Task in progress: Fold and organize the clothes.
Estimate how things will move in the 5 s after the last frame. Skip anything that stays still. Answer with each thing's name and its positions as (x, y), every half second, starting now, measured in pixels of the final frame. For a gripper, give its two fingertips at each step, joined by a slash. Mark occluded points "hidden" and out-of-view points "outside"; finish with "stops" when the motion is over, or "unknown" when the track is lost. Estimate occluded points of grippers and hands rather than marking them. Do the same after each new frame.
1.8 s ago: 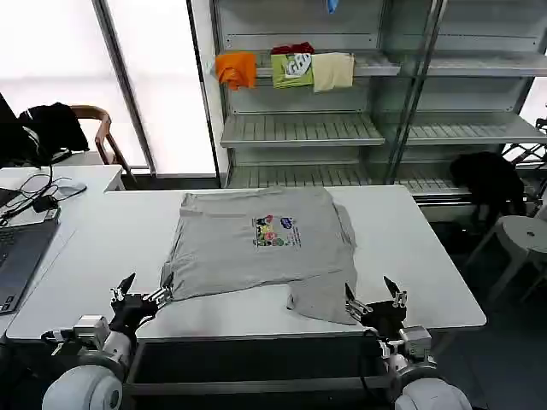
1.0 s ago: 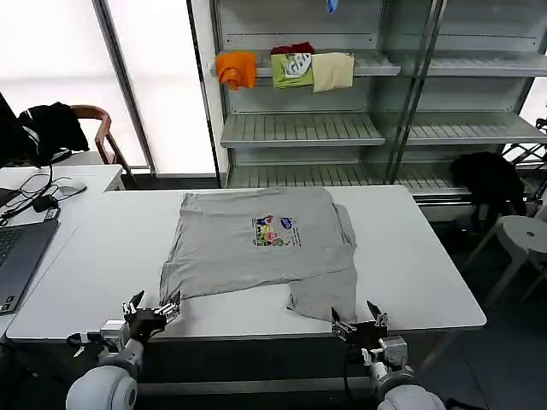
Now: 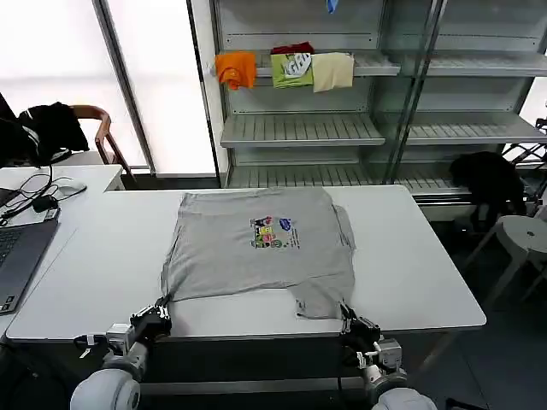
gray polo shirt: (262, 248) (261, 238) (260, 230) (260, 227) (261, 224) (261, 224) (261, 224) (261, 224) (261, 225) stops
robot's left gripper: (168, 293)/(168, 293) (168, 265)/(168, 265) (175, 237)/(176, 237) (174, 229)/(175, 229) (163, 230)/(188, 226) (160, 225)/(185, 222) (162, 238)/(188, 235) (161, 247)/(187, 245) (169, 248)/(179, 247) (175, 255)/(175, 255) (175, 255)/(175, 255)
robot's right gripper: (344, 289)/(344, 289) (339, 245)/(339, 245) (327, 205)/(327, 205) (317, 196)/(317, 196) (306, 196)/(331, 193) (310, 187)/(335, 185) (309, 204)/(334, 203) (332, 228)/(358, 226) (347, 238)/(347, 238) (346, 243)/(346, 243) (345, 243)/(345, 243)

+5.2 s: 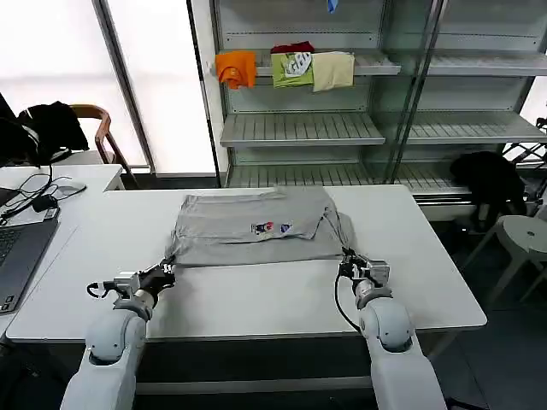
gray polo shirt: (262, 230) (260, 249) (256, 264) (251, 277) stops
robot's left gripper: (172, 255)/(172, 255) (155, 274)/(155, 274) (137, 306)/(137, 306) (115, 317)/(149, 313) (97, 287)/(134, 282) (136, 241)/(166, 240) (152, 225)/(178, 224) (156, 228)/(181, 228) (161, 233)/(164, 233) (165, 237)/(165, 237) (168, 233)/(168, 233)
robot's right gripper: (346, 247)/(346, 247) (353, 278)/(353, 278) (348, 309)/(348, 309) (341, 303)/(373, 299) (333, 259)/(365, 255) (305, 215)/(332, 212) (303, 209)/(326, 205) (304, 215)/(326, 210) (313, 215)/(314, 215) (310, 219)/(310, 219) (308, 214)/(308, 214)

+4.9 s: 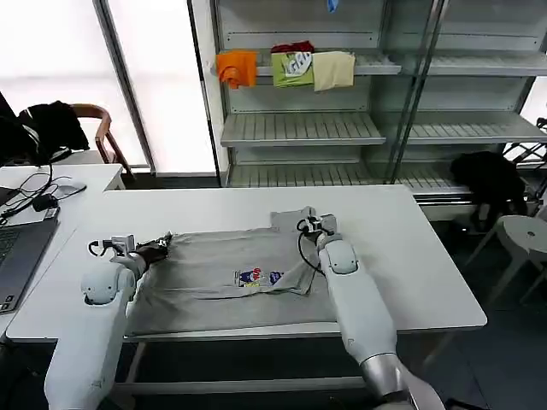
gray polo shirt: (249, 279) (247, 283) (245, 286) (244, 290) (244, 294) (244, 296) (244, 296) (245, 295) (247, 295) (221, 290) (127, 277)
robot's left gripper: (169, 235)/(169, 235) (162, 223)/(163, 223) (159, 233)/(159, 233) (153, 253)/(153, 253) (140, 268)/(165, 268) (136, 274)/(162, 276) (125, 281)/(153, 279) (142, 290)/(143, 290) (151, 291)/(151, 291) (130, 271)/(130, 271) (36, 230)/(36, 230)
robot's right gripper: (309, 217)/(309, 217) (301, 205)/(301, 205) (306, 223)/(306, 223) (322, 248)/(322, 248) (311, 266)/(338, 259) (326, 270)/(354, 263) (340, 224)/(372, 222) (350, 207)/(383, 208) (358, 205)/(391, 207) (362, 208)/(395, 211) (355, 217)/(387, 219)

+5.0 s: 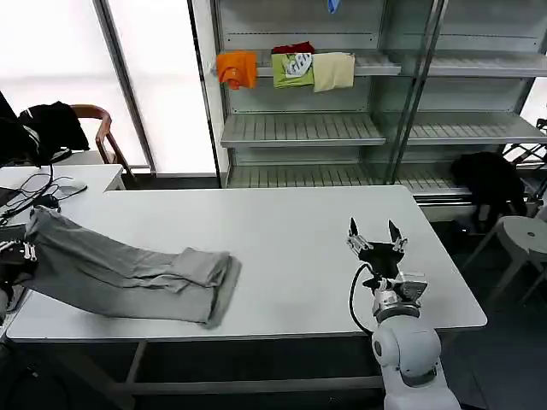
gray polo shirt: (127, 277) (150, 284) (170, 286) (170, 286) (170, 286) (170, 286) (170, 286) (170, 286) (170, 286) (171, 287) (148, 278)
robot's left gripper: (36, 230)/(36, 230) (97, 230)/(98, 230) (175, 252)/(176, 253) (192, 260)/(221, 269) (215, 271)/(243, 280) (194, 251)/(223, 256) (120, 250)/(150, 250) (108, 268)/(138, 266) (129, 277)/(130, 277) (133, 278)/(133, 278) (130, 271)/(130, 271)
robot's right gripper: (355, 217)/(387, 219) (359, 227)/(391, 228) (356, 232)/(387, 233) (357, 236)/(388, 236) (359, 239)/(391, 239) (356, 237)/(387, 237) (358, 236)/(389, 236) (357, 237)/(388, 238) (358, 240)/(389, 241) stops

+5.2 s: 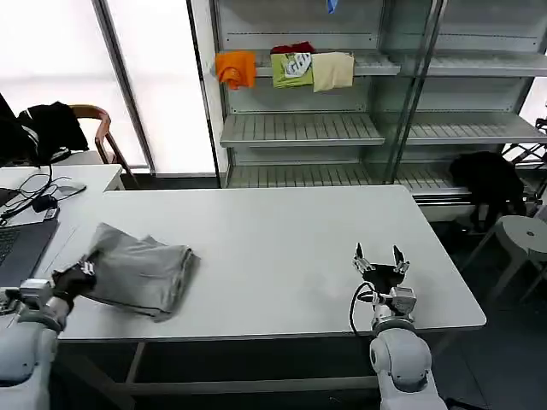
gray polo shirt: (137, 273) (131, 268) (124, 262) (179, 256) (236, 253) (243, 257) (248, 260) (248, 260) (248, 260) (248, 260) (254, 260)
robot's left gripper: (104, 255)/(104, 255) (41, 205)/(41, 205) (126, 238)/(127, 238) (218, 237)/(219, 237) (260, 224)/(287, 233) (242, 201)/(272, 209) (191, 221)/(221, 225) (173, 239)/(202, 241) (168, 249)/(198, 250) (165, 253)/(195, 253) (163, 255)/(192, 254)
robot's right gripper: (361, 240)/(391, 242) (364, 248)/(394, 250) (380, 258)/(410, 261) (383, 259)/(413, 262) (366, 259)/(395, 261) (320, 254)/(346, 257) (294, 249)/(304, 251) (287, 252)/(287, 252) (278, 252)/(302, 255) (295, 256)/(295, 256) (299, 253)/(299, 253)

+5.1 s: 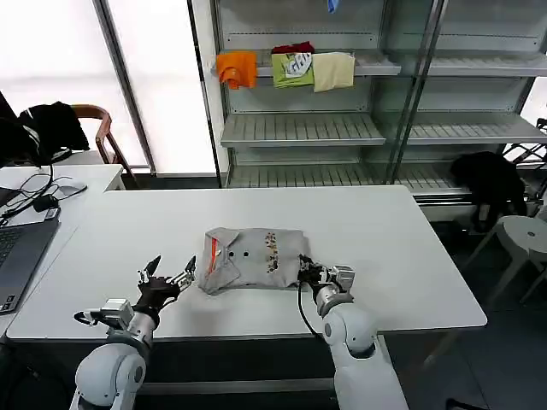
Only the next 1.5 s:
robot's left gripper: (163, 255)/(192, 254) (161, 257)/(190, 256) (146, 256)/(175, 254) (134, 250)/(165, 247)
robot's right gripper: (300, 252)/(300, 252) (301, 256)/(327, 256) (356, 262)/(386, 258) (376, 252)/(406, 244)

